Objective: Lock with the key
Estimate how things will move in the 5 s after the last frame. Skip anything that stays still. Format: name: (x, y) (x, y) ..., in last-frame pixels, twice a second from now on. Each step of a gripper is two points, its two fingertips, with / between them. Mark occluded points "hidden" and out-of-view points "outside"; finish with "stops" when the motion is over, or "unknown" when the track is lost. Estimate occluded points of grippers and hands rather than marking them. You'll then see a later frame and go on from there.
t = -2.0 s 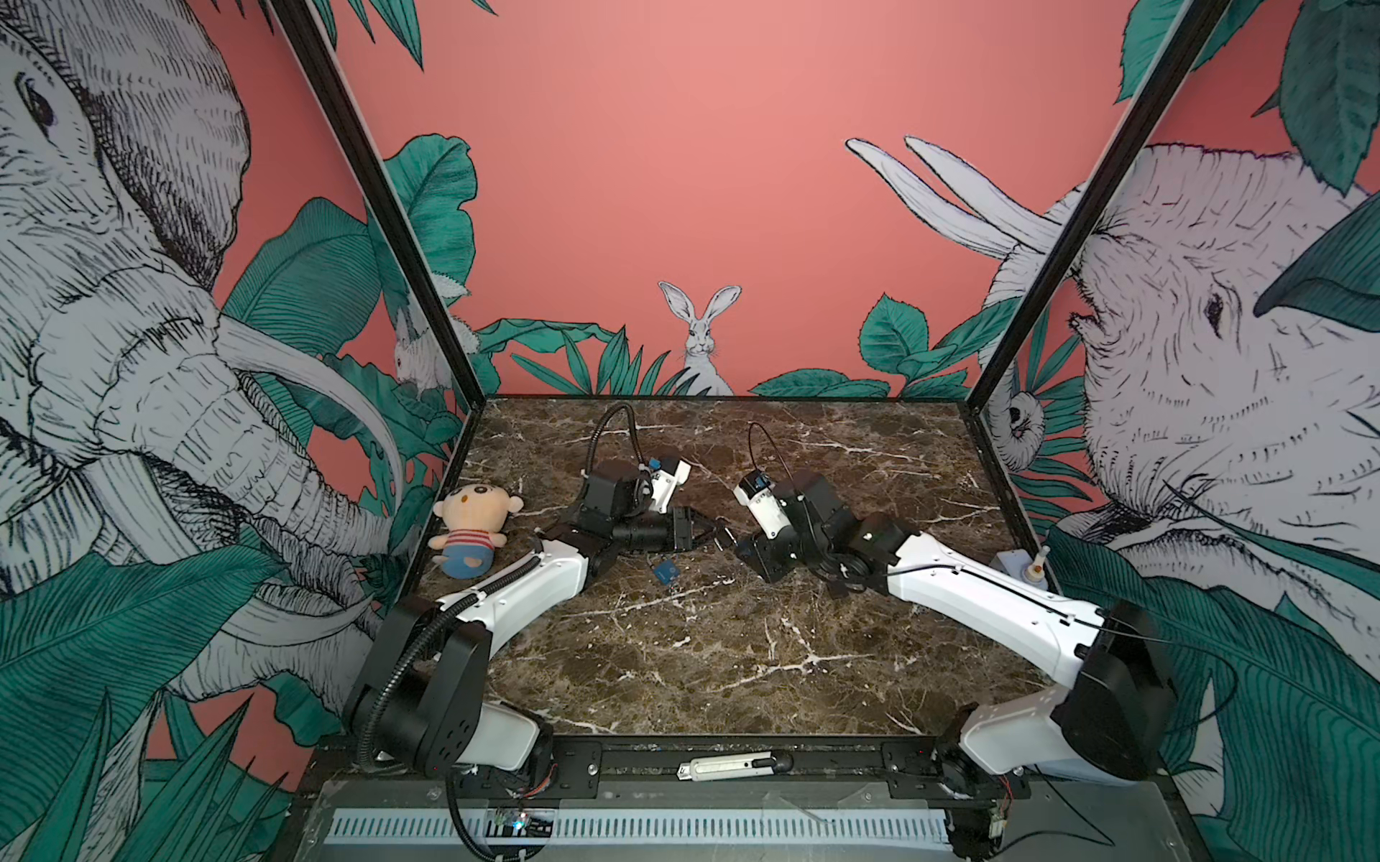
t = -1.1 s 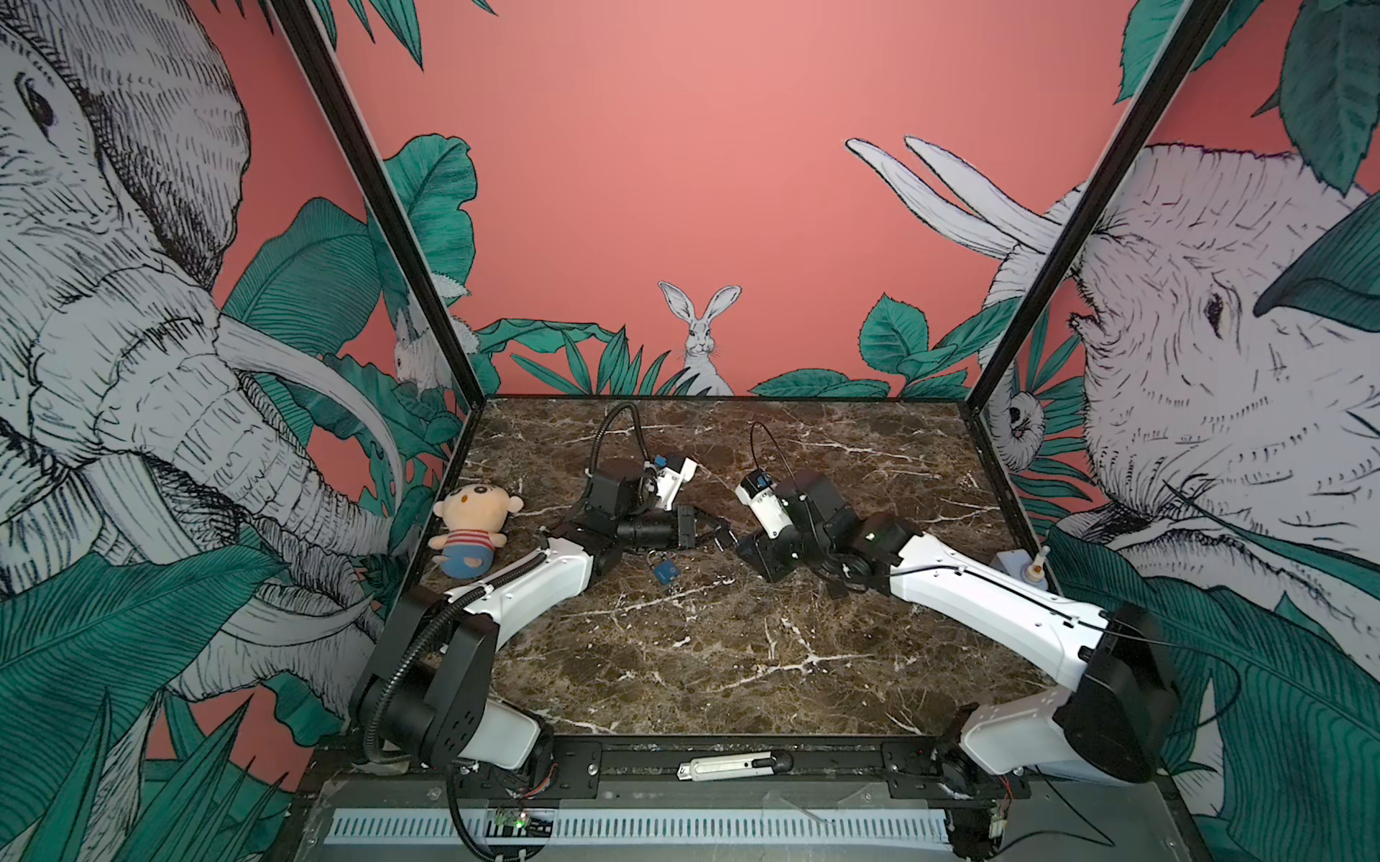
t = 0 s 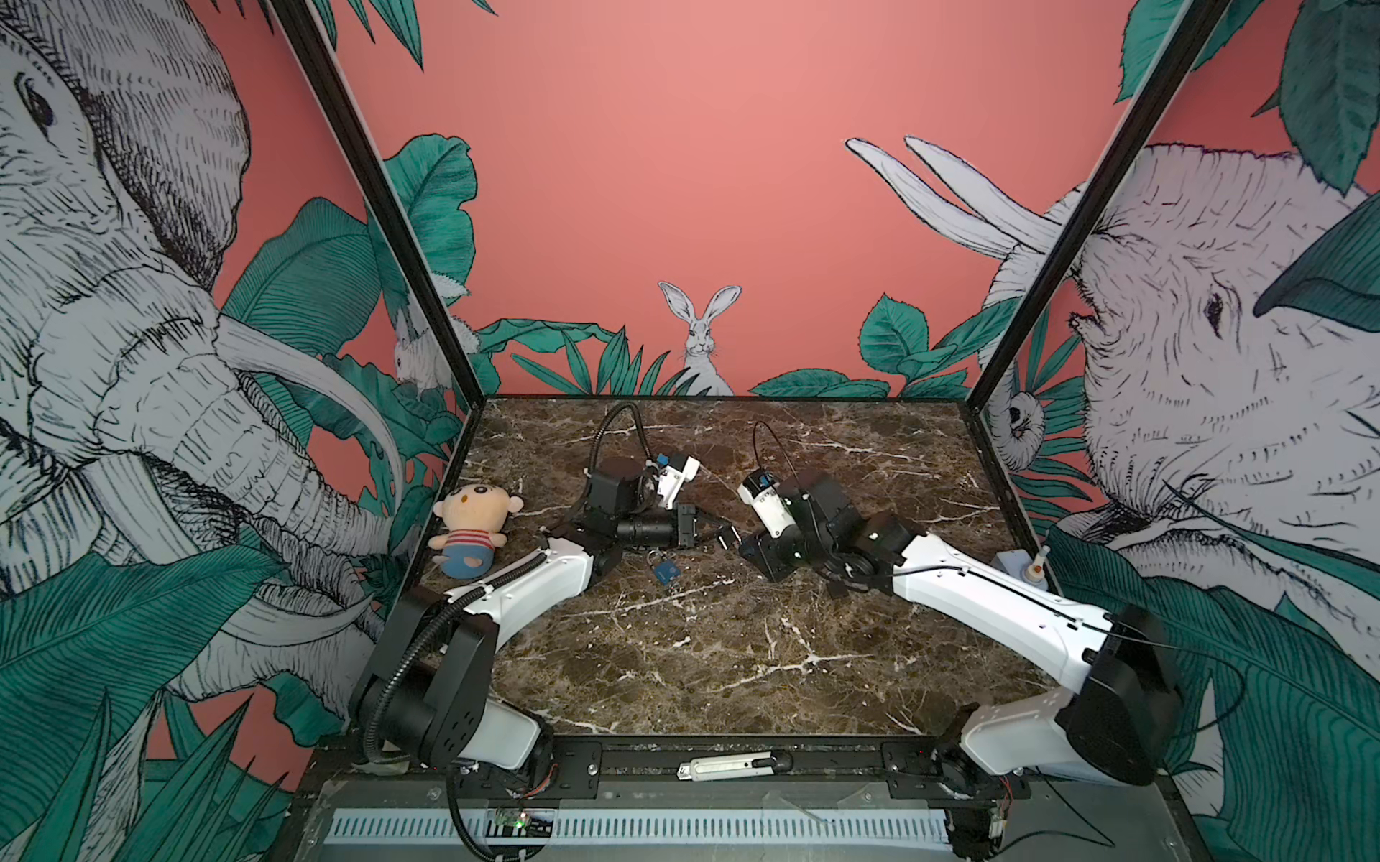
blue padlock: (742, 545) (744, 541) (742, 532) (744, 504) (744, 498) (740, 495) (735, 493) (746, 498) (742, 524) stops
robot's left gripper: (729, 528)/(730, 528) (731, 525)/(733, 525) (728, 510)/(729, 509) (729, 484)/(730, 484) (728, 478)/(729, 478) (727, 477)/(728, 477) (726, 475)/(727, 474) (700, 472)/(709, 468) (705, 494)/(715, 494) (715, 508)/(719, 508) (716, 507)/(717, 507)
robot's right gripper: (741, 549)/(753, 542) (744, 547)/(763, 537) (770, 533)/(790, 524) (758, 530)/(775, 519) (744, 519)/(758, 508) (742, 509)/(751, 502) (740, 505)/(743, 503) (751, 512)/(754, 510) (748, 537)/(749, 536) stops

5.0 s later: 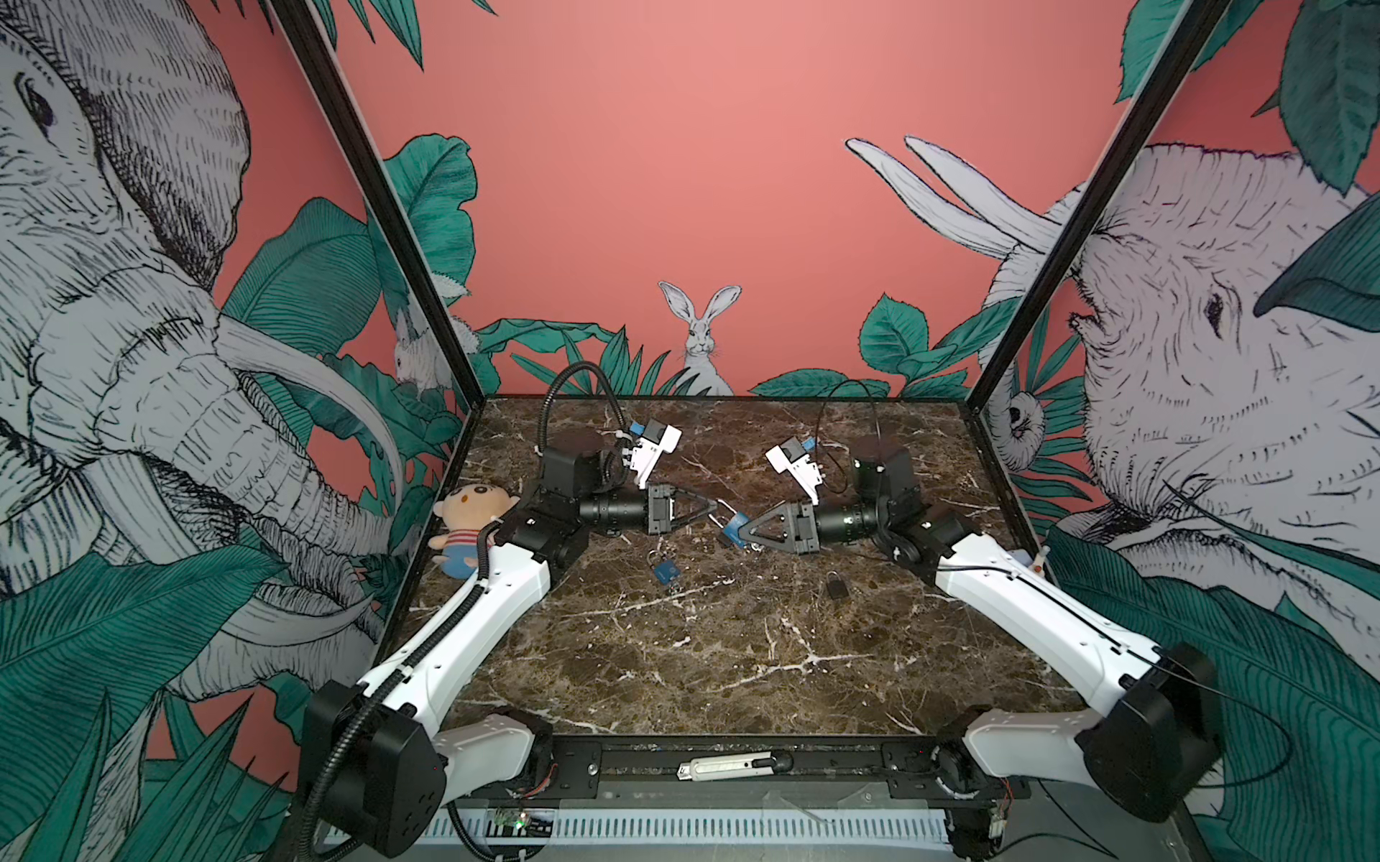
robot's left gripper: (716, 507)/(717, 507) (717, 504)/(718, 504) (717, 506)/(718, 506) (718, 509)/(719, 509) (720, 511)/(721, 511) (722, 508)/(723, 508) (727, 515)/(728, 515) (734, 532)/(735, 532) (724, 517)/(725, 517) stops

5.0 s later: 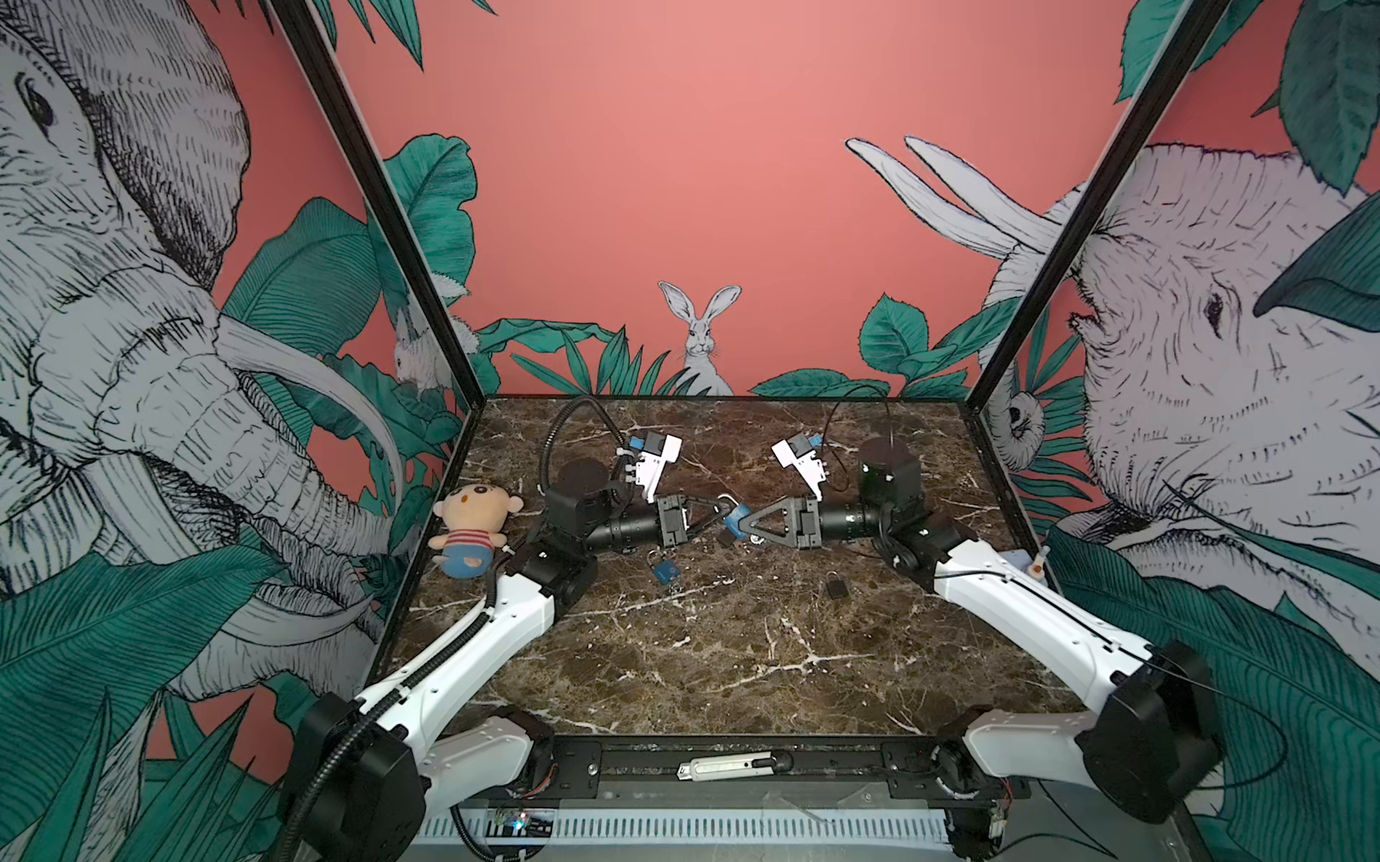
blue padlock: (733, 515) (733, 515) (733, 515) (727, 506) (720, 498) (720, 497) (720, 496) (721, 500) (726, 522) (730, 543) (750, 581)
small silver key: (755, 539) (755, 539) (753, 539) (745, 526) (738, 514) (739, 513) (737, 513) (735, 513) hidden hidden hidden
robot's left gripper: (726, 509)/(730, 509) (727, 508)/(730, 508) (730, 506)/(731, 506) (726, 500)/(727, 500) (710, 486)/(711, 486) (710, 486)/(711, 486) (710, 485)/(711, 485) (709, 481)/(710, 481) (688, 468)/(689, 467) (687, 489)/(688, 488) (746, 573)/(747, 573)
robot's right gripper: (742, 525)/(742, 525) (740, 527)/(741, 526) (740, 528)/(740, 527) (740, 526)/(743, 524) (750, 528)/(753, 526) (744, 515)/(745, 514) (739, 517)/(739, 516) (737, 516)/(737, 516) (745, 529)/(745, 529) (785, 539)/(785, 539) (827, 573)/(827, 573)

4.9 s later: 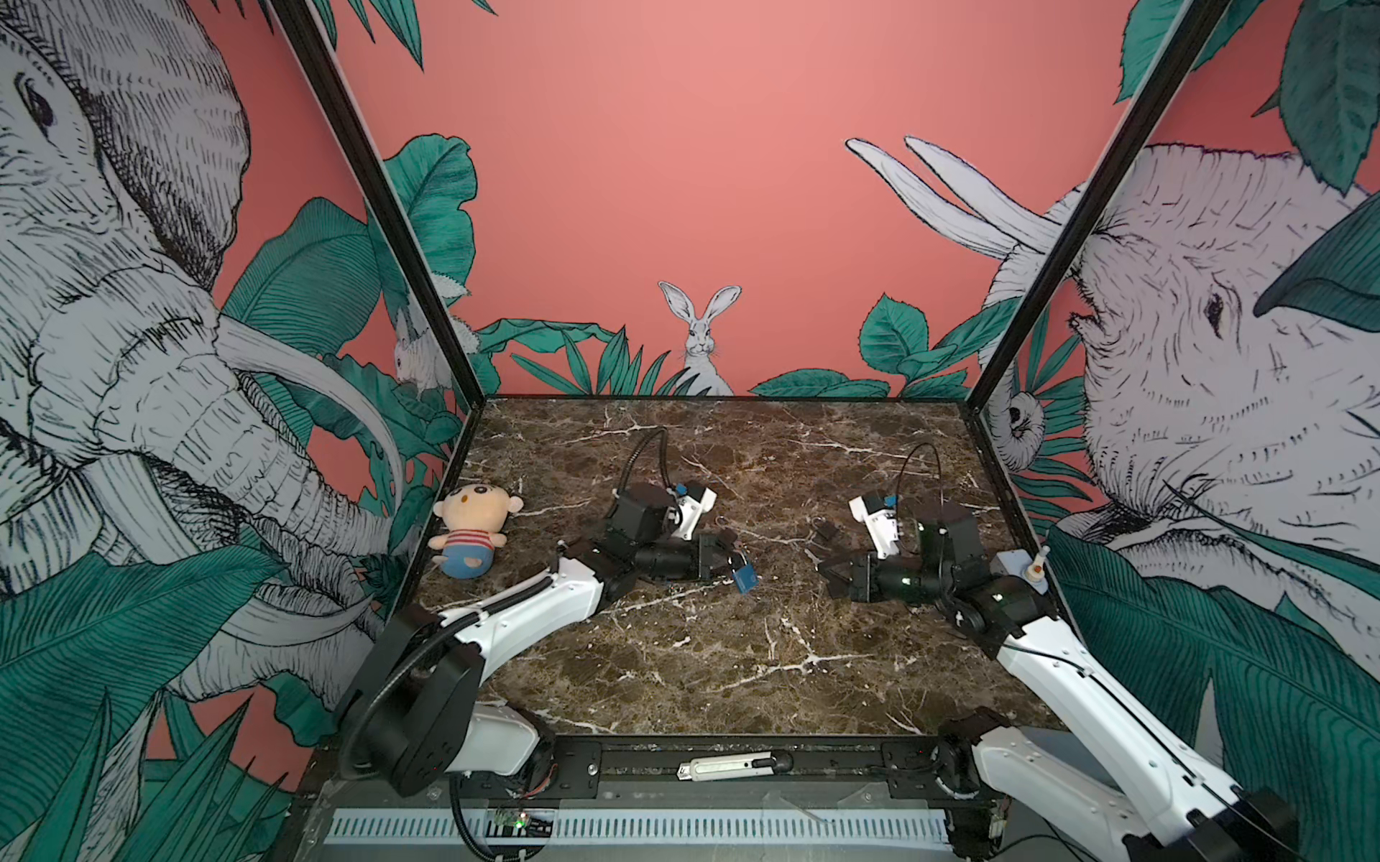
blue padlock: (744, 575) (776, 603) (791, 601) stops
robot's left gripper: (738, 561)/(740, 561) (775, 589)/(776, 588) (791, 590)/(792, 590) (788, 587)/(797, 586) (773, 577)/(785, 577) (746, 529)/(758, 529) (741, 535)/(753, 535) (741, 536)/(753, 536) (736, 541)/(748, 541) (684, 513)/(697, 510) (634, 506)/(647, 500)
robot's right gripper: (820, 568)/(820, 568) (841, 579)/(841, 579) (836, 575)/(836, 575) (835, 576)/(835, 576) (836, 589)/(836, 589) (815, 591)/(815, 591) (808, 594)/(808, 594) (804, 594)/(804, 594) (804, 590)/(811, 591) (772, 550)/(783, 549) (725, 537)/(738, 529)

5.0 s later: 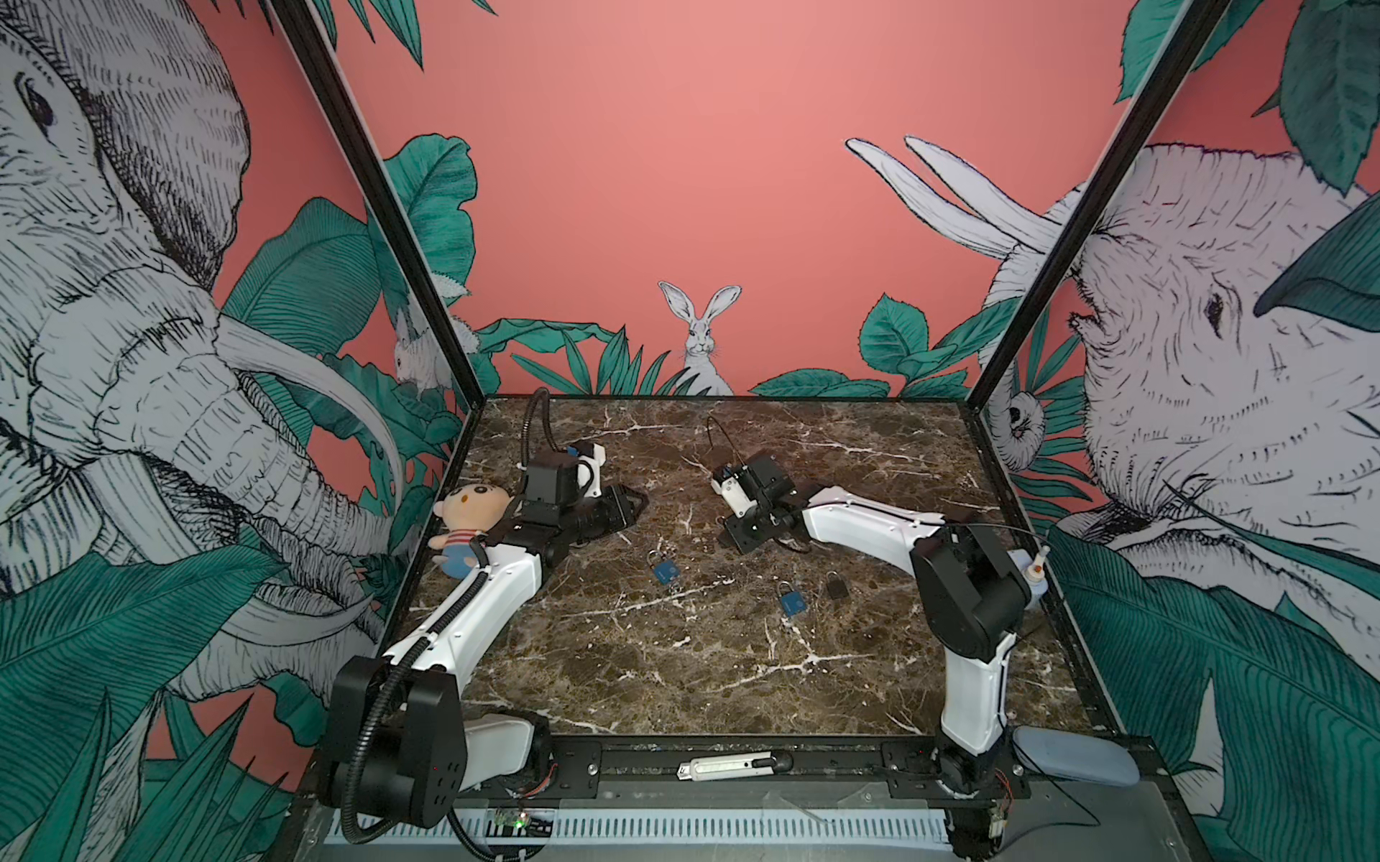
black padlock: (727, 539) (727, 539) (727, 539) (727, 539) (724, 530) hidden hidden hidden hidden hidden (716, 511)
robot's left gripper: (634, 506)/(647, 500) (629, 510)/(641, 504) (629, 513)/(641, 507) (630, 514)/(641, 508) (657, 513)/(668, 507) (691, 522)/(701, 517) (702, 529)/(711, 524) (709, 527)/(715, 524) (713, 529)/(718, 526) (718, 524)/(719, 524) (714, 504)/(715, 504)
robot's right gripper: (725, 537)/(738, 529) (720, 539)/(733, 529) (716, 544)/(729, 533) (717, 543)/(725, 535) (716, 531)/(726, 523) (710, 558)/(719, 549) (708, 556)/(718, 546) (708, 554)/(717, 545) (708, 554)/(717, 544) (708, 555)/(718, 545) (744, 541)/(760, 531)

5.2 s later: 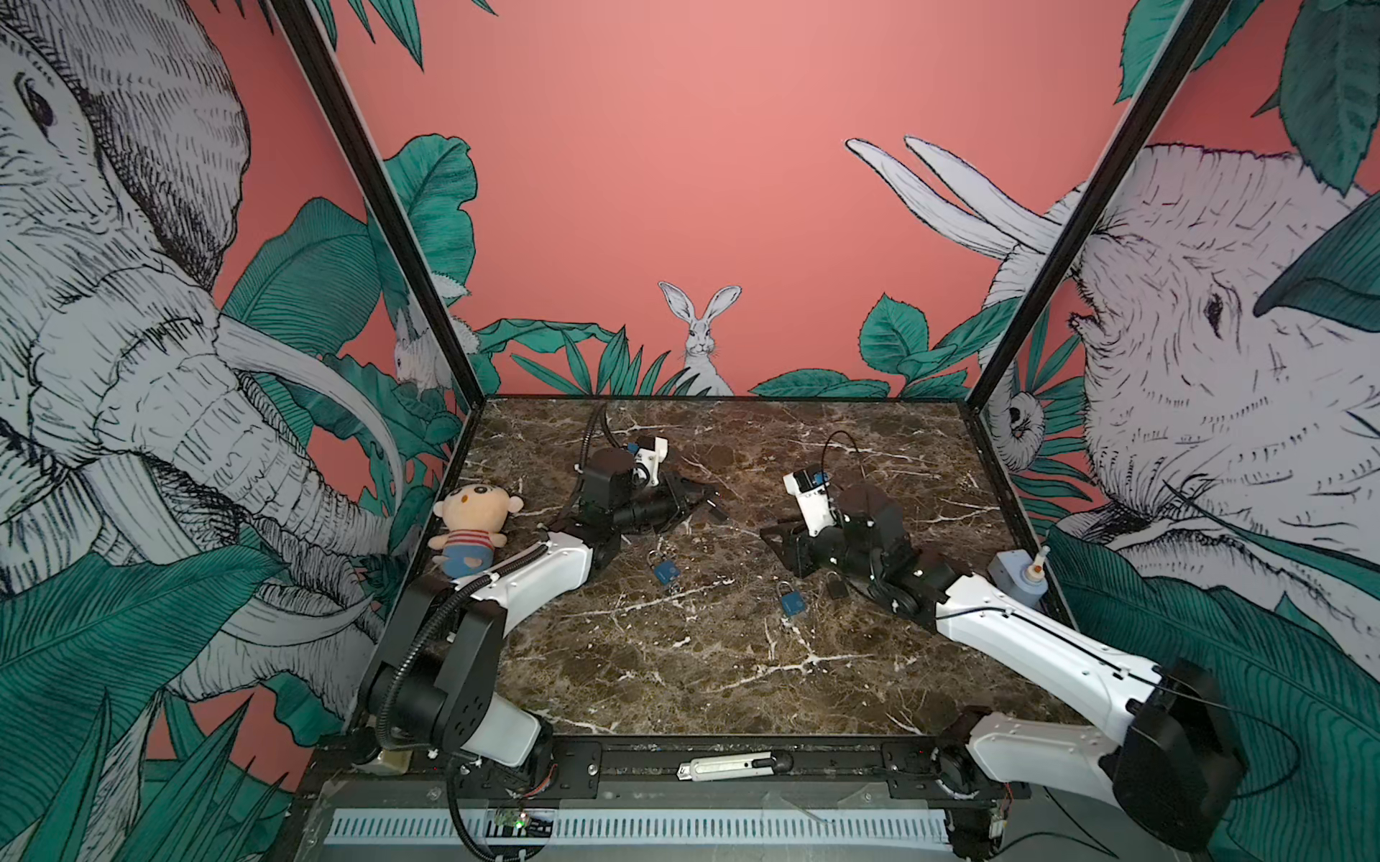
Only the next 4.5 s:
black padlock: (716, 511) (735, 496) (744, 496) (748, 493) (748, 491) (748, 494) (751, 518) stops
robot's left gripper: (714, 491)/(714, 490) (731, 471)/(732, 470) (738, 476)/(739, 475) (742, 472)/(742, 471) (743, 469)/(743, 468) (738, 473)/(744, 466) (706, 469)/(719, 468) (733, 495)/(743, 494) (736, 499)/(743, 499) (727, 485)/(735, 485)
robot's right gripper: (759, 533)/(774, 525) (751, 522)/(764, 512) (748, 508)/(761, 497) (743, 502)/(750, 496) (743, 498)/(748, 493) (744, 499)/(746, 497) (752, 532)/(753, 530) stops

